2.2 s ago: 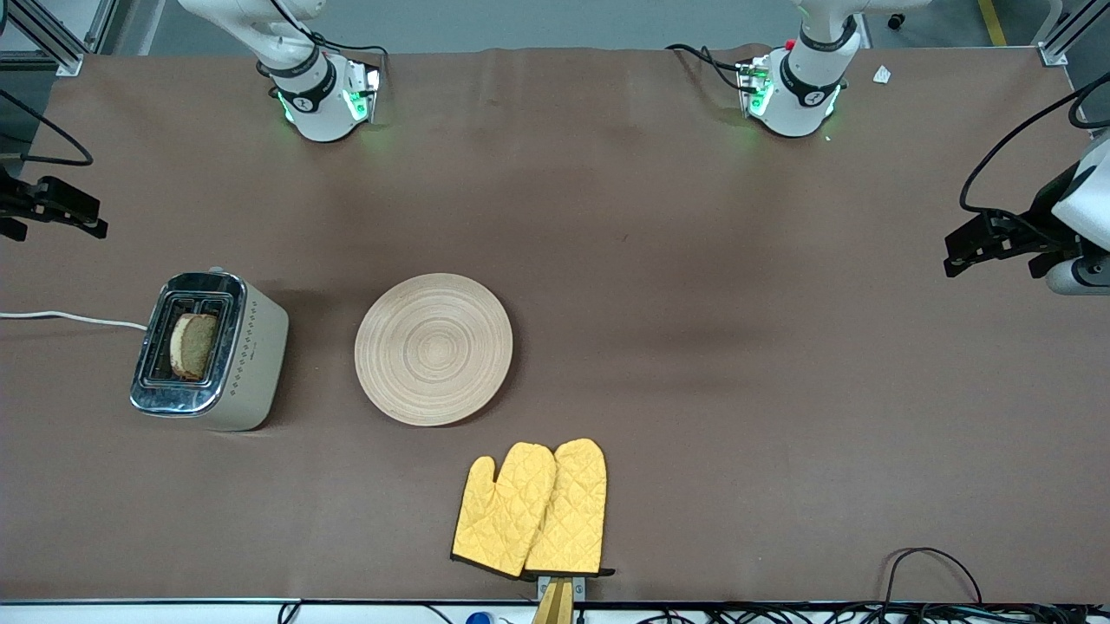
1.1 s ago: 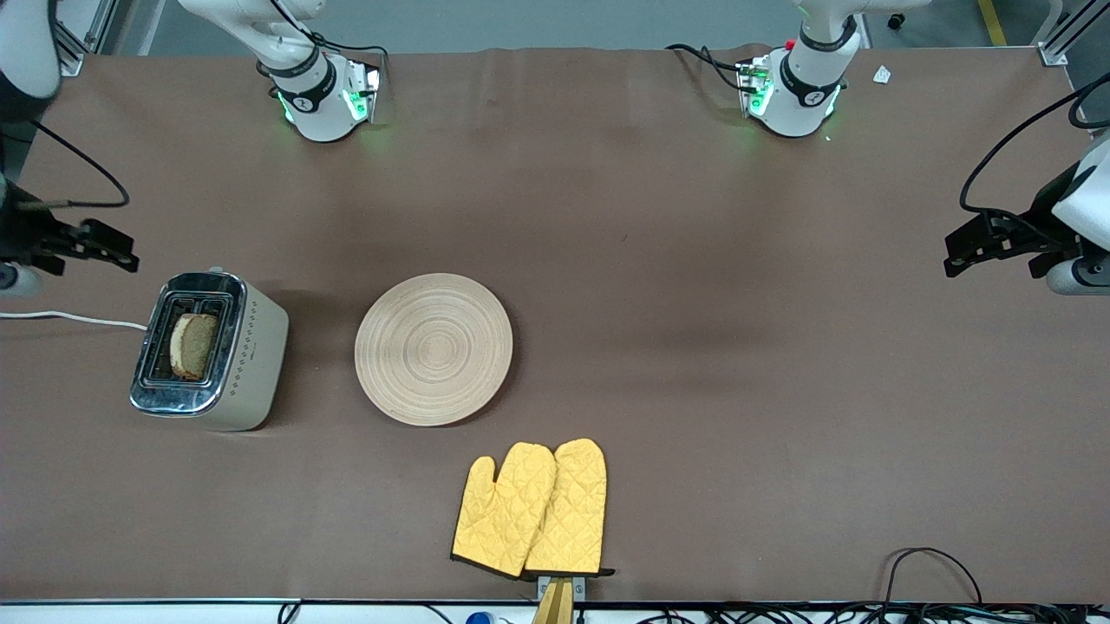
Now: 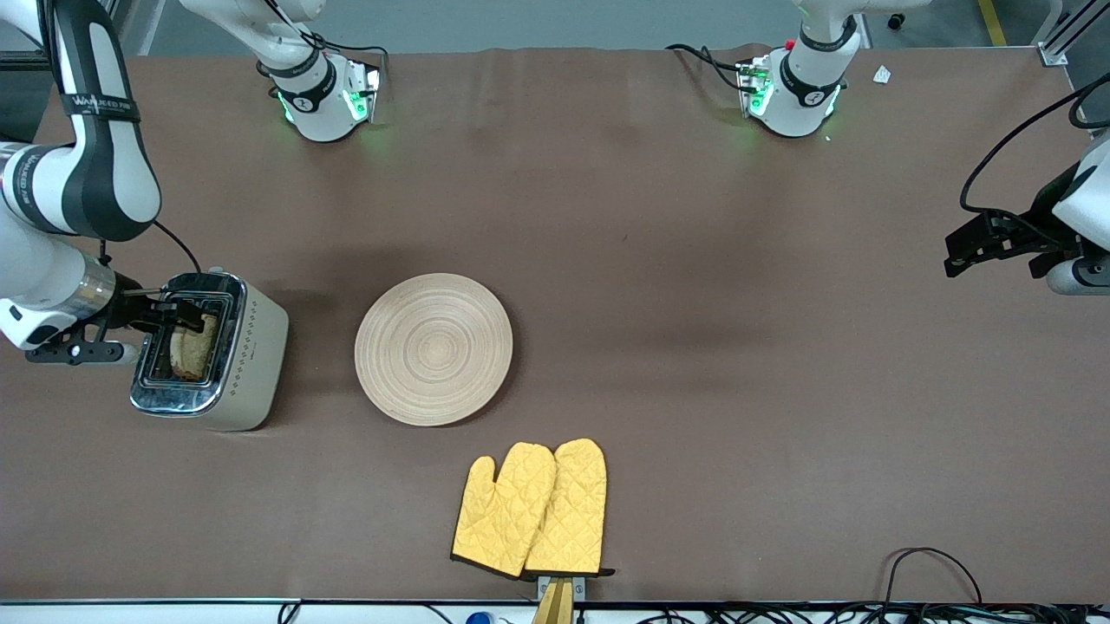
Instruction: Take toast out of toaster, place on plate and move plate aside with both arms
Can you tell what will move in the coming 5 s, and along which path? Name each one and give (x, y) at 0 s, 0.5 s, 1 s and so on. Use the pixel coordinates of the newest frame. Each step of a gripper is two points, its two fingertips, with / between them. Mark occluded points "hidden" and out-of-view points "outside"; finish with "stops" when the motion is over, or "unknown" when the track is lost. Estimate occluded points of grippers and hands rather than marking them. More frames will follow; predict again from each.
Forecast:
slice of toast: (198, 347) (196, 346) (193, 342) (228, 336) (320, 347) (411, 358) (437, 362) (424, 362) (418, 358) stops
robot's left gripper: (952, 270)/(1029, 271) (953, 270)/(1031, 271) (954, 270)/(1031, 271) (954, 270)/(1032, 271) (954, 270)/(1032, 271) (954, 270)/(1032, 271) (954, 270)/(1032, 271) (954, 270)/(1032, 271) (953, 270)/(1031, 271) (910, 289)/(979, 292) (762, 315)/(806, 320)
robot's right gripper: (152, 328)/(199, 327) (184, 330)/(191, 330) (163, 326)/(169, 326) (211, 306)/(217, 305) (338, 317)/(344, 317) (425, 339)/(430, 339) (414, 343)/(419, 343) (399, 338)/(404, 338) (381, 335)/(384, 335) (359, 331)/(387, 332) (294, 326)/(342, 331)

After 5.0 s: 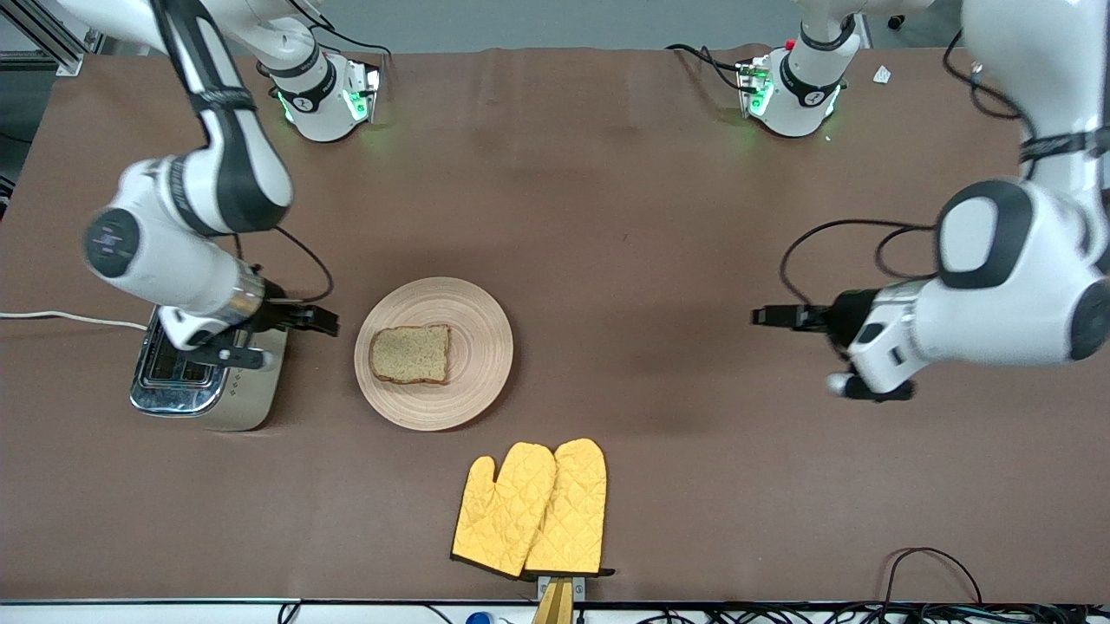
slice of toast: (411, 354) (411, 354) (411, 354) (411, 354) (411, 354) (421, 358) (475, 374) (620, 371) (754, 370) (769, 366) (770, 366)
round wooden plate: (434, 354) (434, 354) (434, 354) (434, 354) (434, 354) (442, 358) (499, 374) (646, 372) (781, 371) (797, 368) (798, 367)
robot's left gripper: (751, 317)/(794, 322) (610, 350)/(640, 348) (523, 349)/(550, 348) (489, 347)/(517, 346) (483, 342)/(497, 344) (492, 353)/(495, 354) (561, 369)/(564, 369) (741, 377)/(742, 379) (843, 369)/(844, 370) (854, 362)/(854, 363) (905, 364)/(914, 377)
robot's right gripper: (286, 326)/(334, 330) (151, 306)/(207, 314) (45, 255)/(113, 261) (44, 246)/(114, 250) (35, 242)/(109, 247) (38, 242)/(112, 247) (43, 241)/(117, 245) (51, 240)/(125, 243) (51, 238)/(125, 241) (51, 239)/(124, 242) (62, 239)/(136, 241)

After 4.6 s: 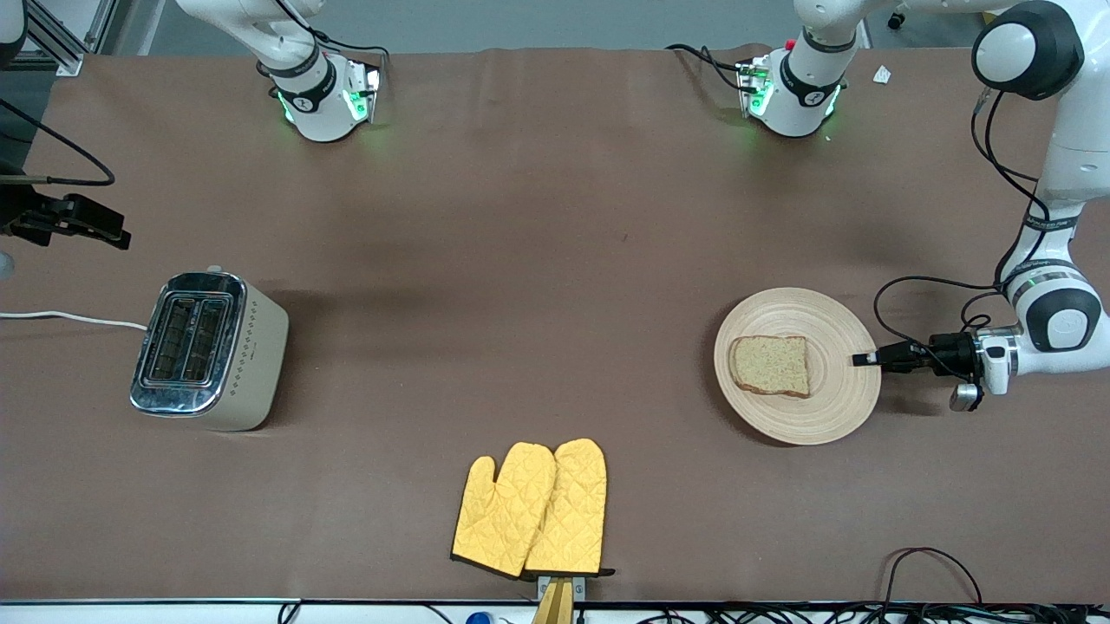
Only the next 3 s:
robot's left gripper: (854, 362)/(854, 363) (915, 364)/(928, 379) (958, 350)/(1003, 373) (910, 259)/(983, 275) (896, 245)/(969, 258) (915, 250)/(991, 262) (922, 248)/(998, 259)

